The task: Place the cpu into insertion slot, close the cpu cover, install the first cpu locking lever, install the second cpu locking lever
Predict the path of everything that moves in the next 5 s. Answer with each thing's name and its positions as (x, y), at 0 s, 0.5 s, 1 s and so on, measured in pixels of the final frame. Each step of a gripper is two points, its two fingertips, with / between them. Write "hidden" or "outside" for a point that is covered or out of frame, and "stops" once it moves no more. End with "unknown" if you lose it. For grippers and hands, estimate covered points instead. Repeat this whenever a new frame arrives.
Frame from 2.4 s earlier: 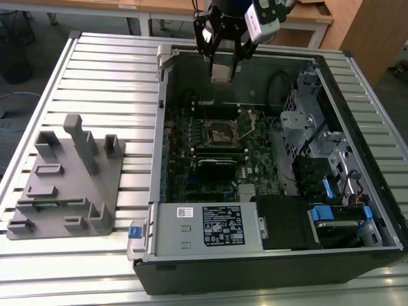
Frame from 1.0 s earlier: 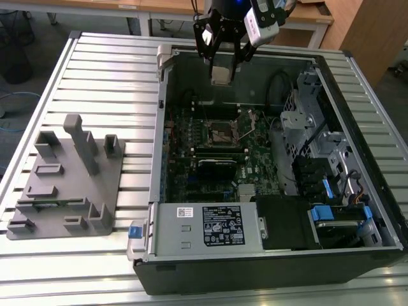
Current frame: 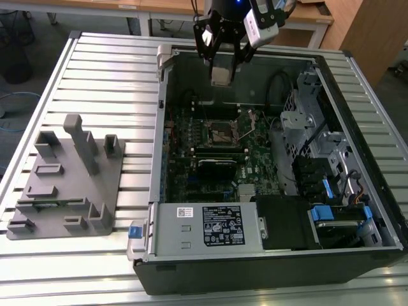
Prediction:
square silver cpu: (221, 76) (221, 78) (221, 81) (221, 84) (221, 85) (221, 87) (221, 89) (221, 91) (221, 93) (221, 94) (221, 96)
black robot gripper: (210, 78)/(232, 80) (210, 80)/(232, 82) (209, 83)/(232, 85) (209, 85)/(231, 87) (210, 87)/(231, 89) (210, 88)/(231, 90) (210, 90)/(231, 92) (210, 92)/(231, 94) (210, 94)/(231, 96) (210, 96)/(231, 98) (210, 98)/(231, 99)

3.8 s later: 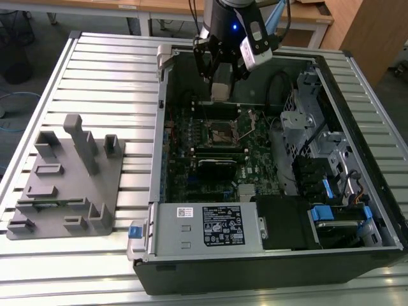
square silver cpu: (221, 92) (221, 94) (221, 95) (221, 97) (221, 99) (221, 101) stops
black robot gripper: (210, 93)/(231, 95) (210, 95)/(231, 97) (210, 97)/(231, 99) (210, 99)/(231, 101) (210, 100)/(231, 102) (210, 102)/(231, 104) stops

